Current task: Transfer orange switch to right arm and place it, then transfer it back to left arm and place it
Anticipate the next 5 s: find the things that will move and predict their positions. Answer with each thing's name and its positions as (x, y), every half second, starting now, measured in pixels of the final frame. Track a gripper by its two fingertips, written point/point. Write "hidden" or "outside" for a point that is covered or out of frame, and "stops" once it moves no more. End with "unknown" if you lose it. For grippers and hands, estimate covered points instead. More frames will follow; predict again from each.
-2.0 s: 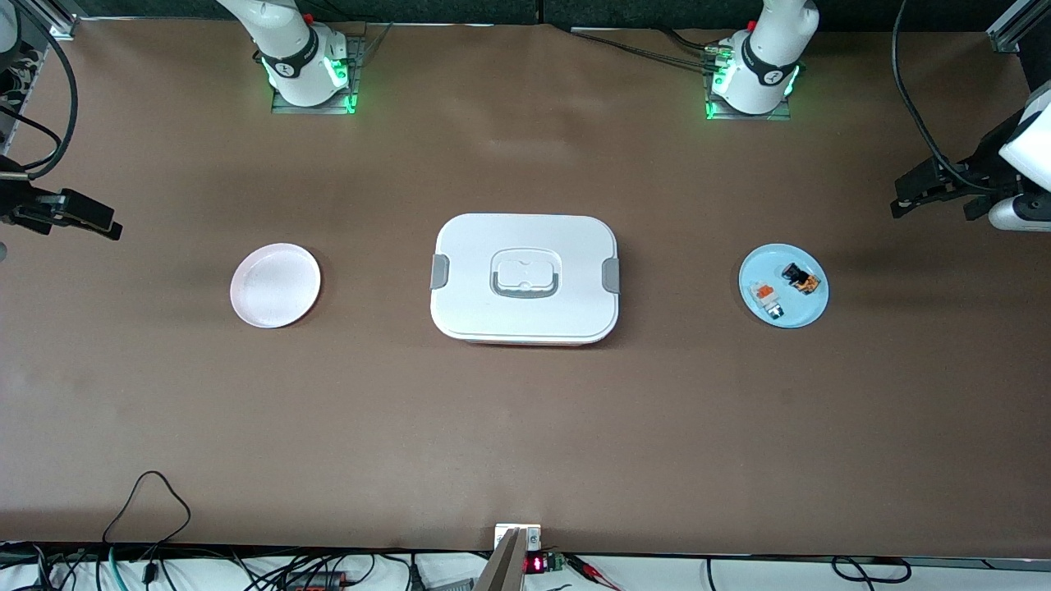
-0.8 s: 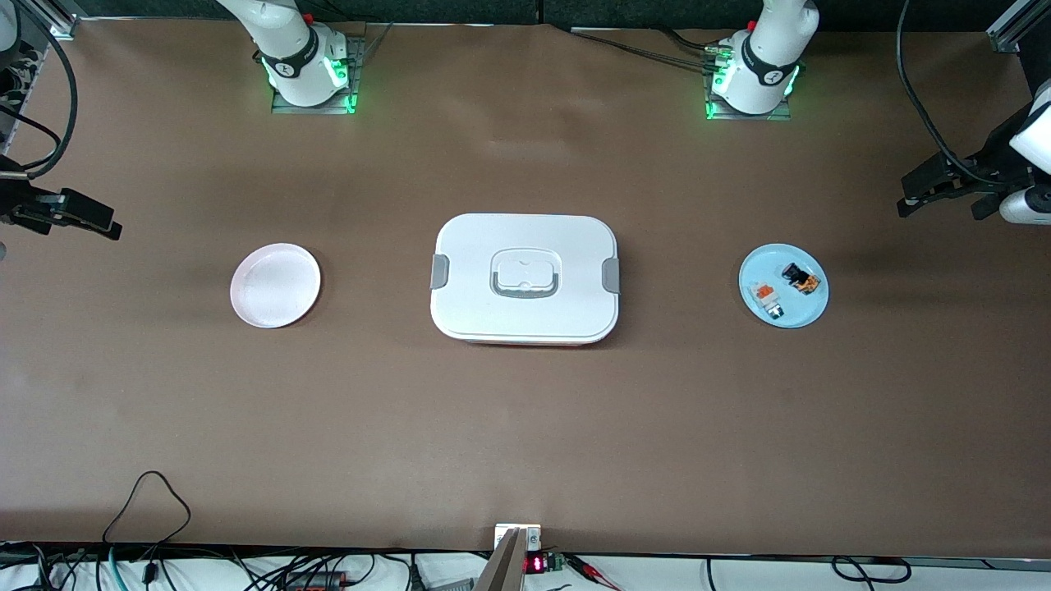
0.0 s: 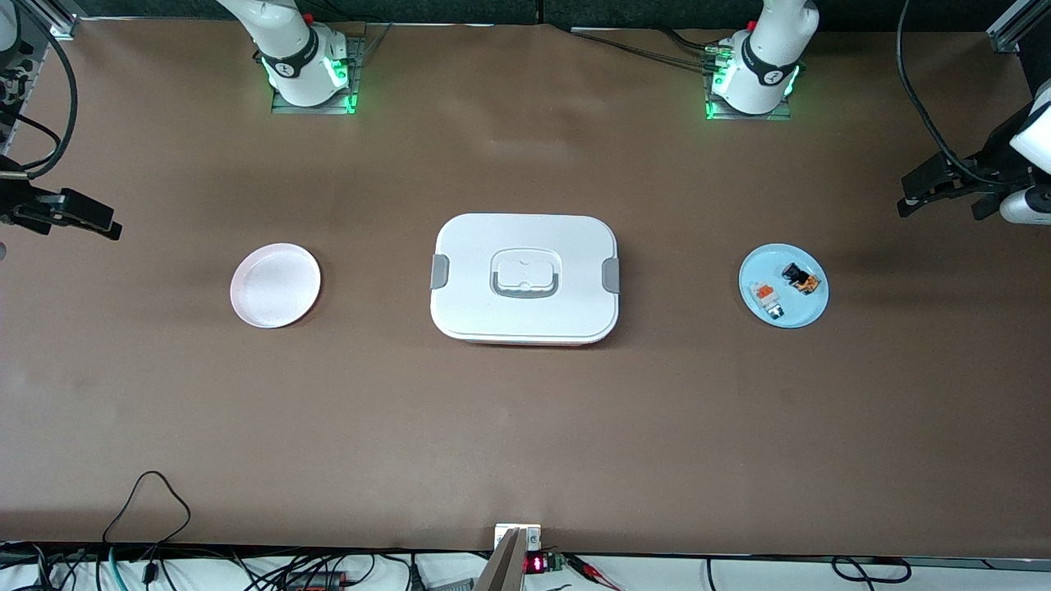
robot's left gripper: (901, 211)/(970, 215) (901, 211)/(970, 215) (901, 211)/(970, 214) (902, 210)/(971, 214) (902, 210)/(971, 214) (903, 209)/(972, 213) (912, 206)/(982, 209) (910, 205)/(979, 208) (884, 214)/(947, 222) (837, 258)/(883, 290) (797, 260)/(830, 293)
robot's right gripper: (51, 228)/(115, 233) (51, 228)/(115, 233) (51, 228)/(115, 233) (51, 228)/(115, 233) (51, 228)/(115, 233) (51, 228)/(115, 233) (51, 229)/(115, 234) (53, 231)/(118, 236) (73, 231)/(138, 233) (73, 229)/(137, 231) (96, 221)/(153, 221)

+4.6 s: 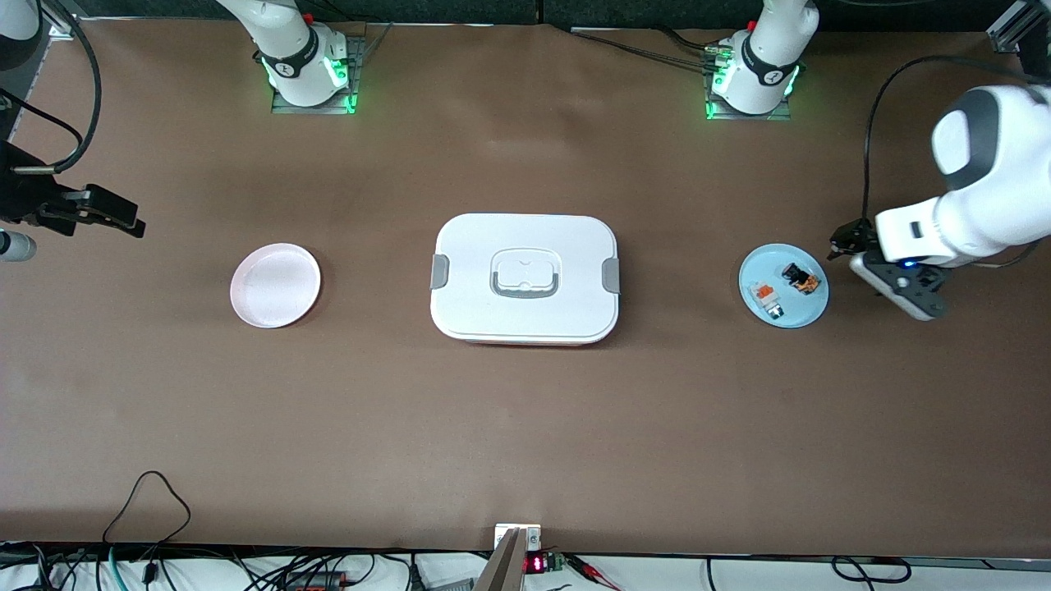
orange and black switch: (800, 279) (800, 279) (800, 279) (800, 279) (800, 279) (800, 279) (800, 279) (807, 286) (799, 298) (743, 295) (690, 271)
robot's left gripper: (831, 258)/(875, 291) (795, 261)/(828, 294) (797, 271)/(829, 301) (790, 265)/(821, 295) (786, 259)/(815, 289) (786, 261)/(815, 290) (784, 263)/(812, 291) (790, 273)/(813, 295) (790, 293)/(819, 318) (729, 282)/(756, 313) (676, 249)/(693, 292)
robot's right gripper: (76, 229)/(139, 231) (98, 221)/(154, 220) (146, 220)/(189, 210) (174, 213)/(210, 199) (188, 216)/(221, 200) (220, 218)/(244, 202) (238, 219)/(256, 202) (242, 221)/(260, 205) (255, 220)/(268, 201) (272, 219)/(280, 199) (319, 222)/(327, 202)

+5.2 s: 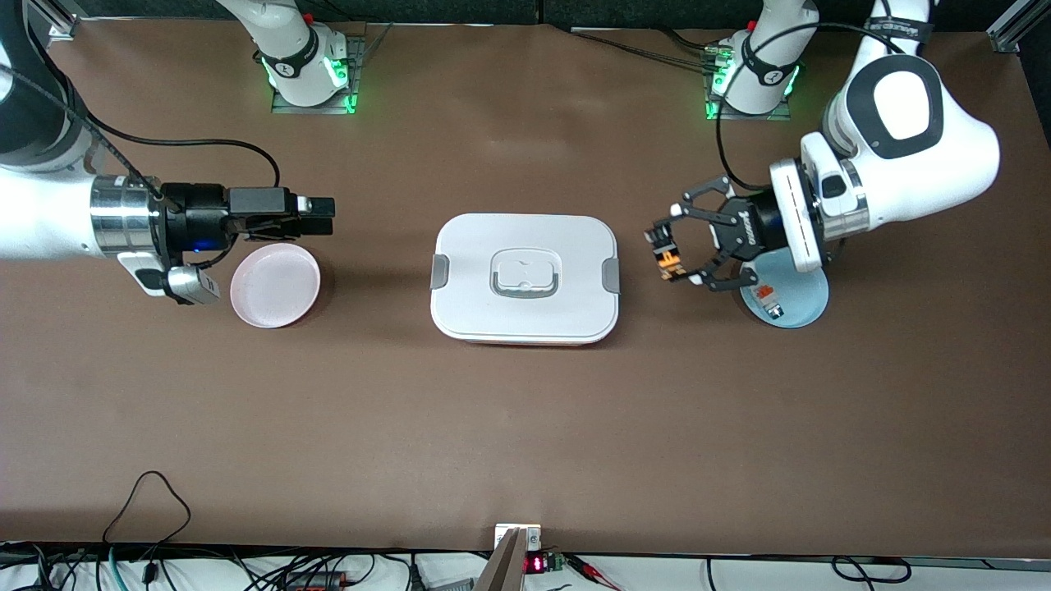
orange and black switch: (665, 253) (618, 204) (584, 194) (575, 192) (575, 192) (575, 192) (574, 190) (573, 189) (573, 189) (570, 192) (556, 208)
robot's left gripper: (653, 228)/(667, 276) (606, 177)/(615, 233) (573, 169)/(579, 226) (565, 165)/(570, 223) (564, 164)/(570, 222) (564, 164)/(569, 222) (564, 163)/(569, 221) (562, 161)/(567, 220) (562, 161)/(567, 220) (562, 159)/(568, 220) (574, 150)/(581, 227)
robot's right gripper: (333, 225)/(335, 208) (371, 228)/(366, 217) (456, 221)/(456, 220) (522, 207)/(532, 209) (549, 193)/(561, 195) (564, 198)/(578, 203) (569, 194)/(583, 199) (586, 189)/(595, 191) (586, 191)/(594, 193) (586, 192)/(593, 194) (578, 202)/(585, 203)

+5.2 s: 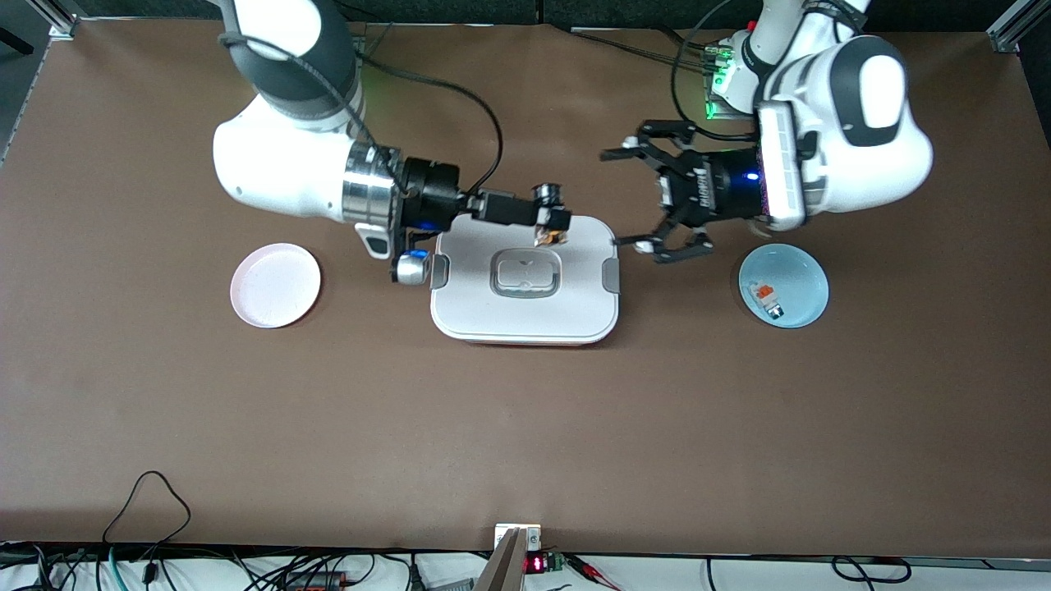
orange and black switch: (550, 215) (525, 234) (472, 237) (405, 240) (338, 245) (285, 247) (246, 253) (240, 268) (259, 277) (278, 286) (284, 285)
robot's left gripper: (599, 158)/(610, 238) (669, 186)/(690, 267) (758, 244)/(801, 315) (848, 227)/(897, 284) (892, 195)/(947, 224) (919, 190)/(983, 206) (897, 190)/(964, 198) (888, 193)/(952, 196) (917, 186)/(982, 186) (878, 177)/(945, 175) (884, 204)/(949, 196)
robot's right gripper: (564, 218)/(571, 219) (533, 241)/(544, 242) (477, 235)/(492, 233) (403, 241)/(419, 235) (336, 251)/(352, 240) (279, 258)/(291, 242) (236, 265)/(245, 246) (232, 282)/(241, 263) (254, 295)/(261, 277) (279, 301)/(285, 284) (290, 295)/(294, 278)

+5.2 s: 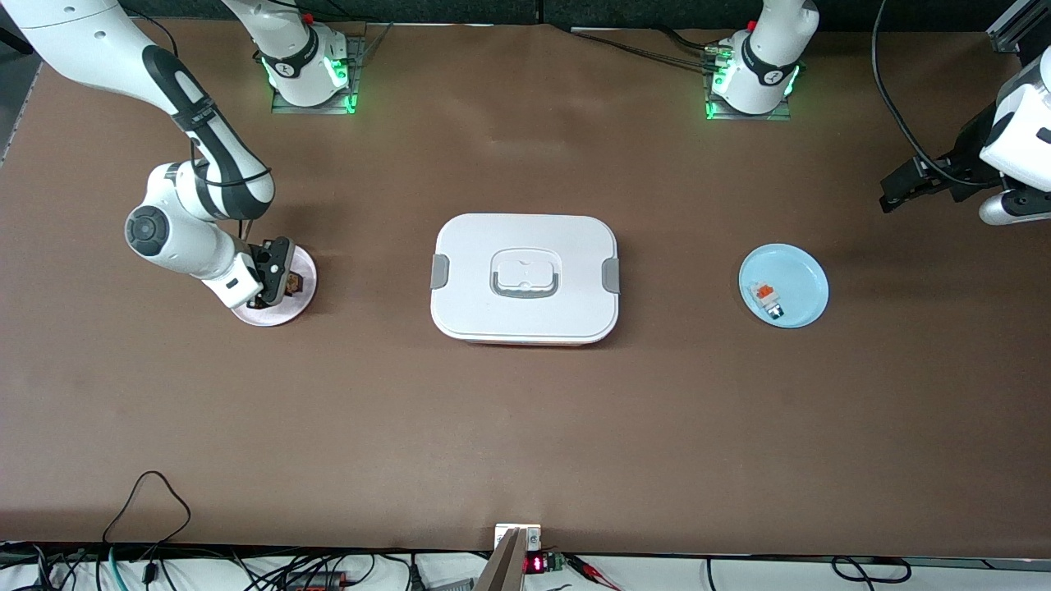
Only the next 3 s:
robot's right gripper: (285, 294)/(290, 277) (278, 294)/(284, 274) (269, 304)/(286, 264) (245, 304)/(272, 263) (239, 268)/(286, 246) (154, 217)/(216, 219) (36, 198)/(101, 213)

